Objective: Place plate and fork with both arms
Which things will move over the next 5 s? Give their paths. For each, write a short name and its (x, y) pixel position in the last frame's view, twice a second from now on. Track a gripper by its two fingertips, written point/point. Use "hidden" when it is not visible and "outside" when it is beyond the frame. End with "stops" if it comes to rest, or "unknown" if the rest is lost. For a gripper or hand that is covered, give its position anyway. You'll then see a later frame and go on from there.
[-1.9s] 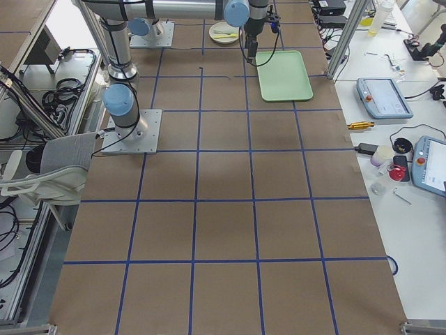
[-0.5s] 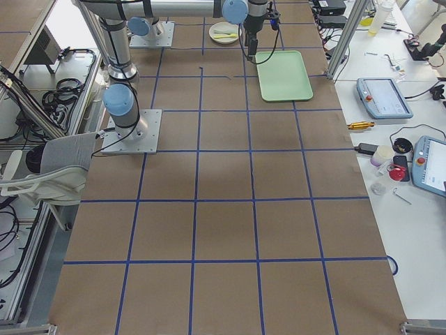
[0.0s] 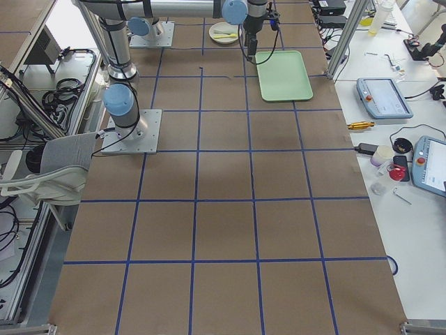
cream round plate: (224, 33) (224, 33) (224, 33) (224, 33) (224, 33) (225, 33) (229, 32) (248, 32) (265, 38) (270, 53) (275, 68)
yellow plastic fork: (225, 36) (225, 36) (225, 36) (225, 36) (225, 36) (225, 36) (229, 34) (248, 35) (265, 41) (269, 56) (274, 71)
pale green spoon: (224, 31) (224, 31) (224, 31) (224, 31) (224, 31) (224, 31) (228, 29) (246, 30) (263, 36) (267, 51) (271, 66)
robot's left gripper: outside/(232, 9) outside/(235, 6) outside (230, 6)/(231, 12) (226, 17)/(226, 21) (225, 21)/(225, 24) (228, 21)/(228, 21) (243, 12)/(243, 12) (266, 32)/(267, 32) (273, 55)/(274, 55) (272, 63)/(273, 63)

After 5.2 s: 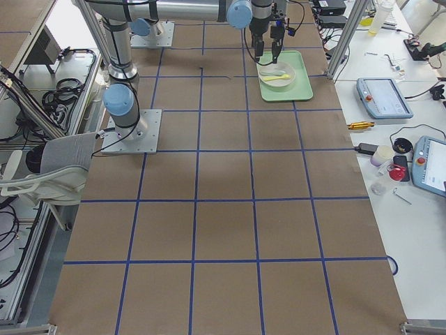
yellow plastic fork: (275, 77) (275, 77) (275, 77) (275, 77) (275, 77) (275, 77) (277, 78) (281, 81) (286, 83) (286, 88) (286, 94)
robot's left gripper: (273, 61)/(274, 62) (271, 39)/(273, 45) (260, 19)/(261, 26) (257, 18)/(258, 25) stops
robot's right gripper: (254, 48)/(256, 61) (278, 54)/(282, 67) (281, 61)/(285, 70) (277, 70)/(280, 76) (271, 74)/(274, 81) (270, 75)/(272, 82) (271, 78)/(271, 80) (276, 72)/(276, 73) (282, 82)/(282, 84) (279, 90)/(280, 92) (279, 84)/(280, 91)

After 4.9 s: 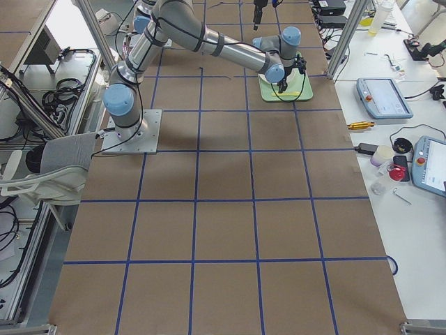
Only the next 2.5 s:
robot's left gripper: (255, 21)/(255, 28) (253, 12)/(254, 20) (243, 1)/(246, 10) outside/(238, 3) outside outside/(230, 3)
robot's right gripper: (279, 86)/(280, 92) (271, 68)/(273, 81) (252, 50)/(255, 63) (244, 45)/(246, 58) (244, 45)/(246, 58) (241, 41)/(243, 54)

